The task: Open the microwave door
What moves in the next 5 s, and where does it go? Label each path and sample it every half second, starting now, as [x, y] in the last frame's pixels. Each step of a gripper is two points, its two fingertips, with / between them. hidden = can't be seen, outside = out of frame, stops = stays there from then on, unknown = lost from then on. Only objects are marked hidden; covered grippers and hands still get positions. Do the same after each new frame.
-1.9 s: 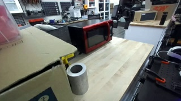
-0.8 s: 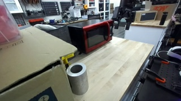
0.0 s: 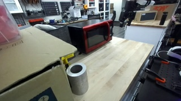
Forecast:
red microwave door: [97, 36] [97, 36] [97, 36] [97, 36] [97, 36] [97, 36] [97, 36] [97, 36] [98, 37] [101, 37] [102, 38]
gripper: [128, 26]/[121, 27] [120, 26]/[115, 28] [115, 26]/[111, 30] [114, 26]/[111, 30] [111, 27]/[108, 31] [109, 30]/[108, 31] [109, 30]/[108, 31] [109, 30]/[108, 31] [113, 31]/[111, 32] [121, 36]/[119, 37] [129, 33]/[126, 37]

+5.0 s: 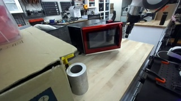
red microwave door: [102, 38] [102, 38] [102, 38] [102, 38] [102, 38] [102, 38] [102, 38] [103, 38] [105, 39] [106, 41] [106, 44]
gripper: [129, 33]/[126, 37] [132, 16]/[130, 20] [133, 16]/[130, 19] [124, 17]/[119, 19] [118, 21]/[111, 22] [115, 24]/[108, 24] [115, 27]/[108, 27] [116, 28]/[108, 28] [117, 30]/[108, 30] [119, 31]/[108, 32] [120, 34]/[109, 35]

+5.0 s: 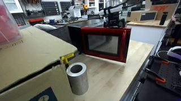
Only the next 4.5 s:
red microwave door: [106, 44] [104, 47] stops
gripper: [120, 34]/[109, 35] [117, 37]/[106, 37] [115, 39]/[105, 38] [117, 39]/[106, 38] [127, 33]/[117, 34] [134, 27]/[124, 29] [131, 19]/[123, 22] [121, 13]/[113, 16] [113, 11]/[106, 10] [114, 8]/[107, 6]

